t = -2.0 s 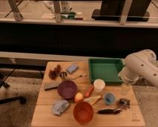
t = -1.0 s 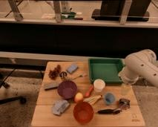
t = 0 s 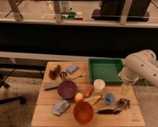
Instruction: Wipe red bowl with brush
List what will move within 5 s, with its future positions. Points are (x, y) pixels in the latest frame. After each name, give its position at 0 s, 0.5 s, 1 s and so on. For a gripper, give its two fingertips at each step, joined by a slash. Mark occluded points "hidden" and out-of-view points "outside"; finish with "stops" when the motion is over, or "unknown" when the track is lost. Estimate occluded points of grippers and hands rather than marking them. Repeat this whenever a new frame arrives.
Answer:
robot's right gripper: (124, 93)/(119, 75) (124, 93)/(119, 75) (124, 93)/(119, 75) (124, 93)/(119, 75) (125, 94)/(121, 76) (127, 97)/(123, 79) (128, 102)/(124, 82) (130, 107)/(125, 86) (129, 111)/(124, 90) (128, 116)/(124, 95) (127, 119)/(123, 97)

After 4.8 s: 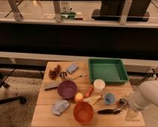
robot's right gripper: (128, 118)/(123, 97) (125, 120)/(121, 99) (123, 122)/(119, 101) (122, 123)/(118, 102) (121, 124)/(116, 103) (120, 125)/(115, 103) (119, 125)/(114, 104) (118, 125)/(113, 104) (116, 125)/(111, 104) (115, 124)/(110, 103) (115, 122)/(110, 102)

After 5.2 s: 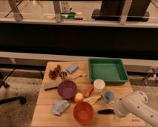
robot's right gripper: (114, 122)/(110, 102) (114, 122)/(109, 102) (114, 122)/(109, 102) (114, 122)/(109, 103) (113, 121)/(109, 104) (111, 115)/(110, 109) (111, 113)/(111, 111) (111, 113)/(111, 111) (112, 112)/(112, 111) (113, 111)/(113, 110) (115, 110)/(115, 109)

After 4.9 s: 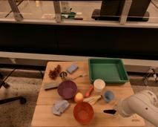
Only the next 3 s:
black-handled dish brush: (117, 108) (117, 107) (118, 107) (120, 106) (122, 105) (124, 105) (125, 106)
robot's right gripper: (115, 110)/(114, 109) (116, 110)/(116, 108) (118, 109)/(117, 107) (120, 108)/(119, 106) (123, 107)/(123, 105) (126, 106)/(126, 105) (128, 106)/(128, 104)

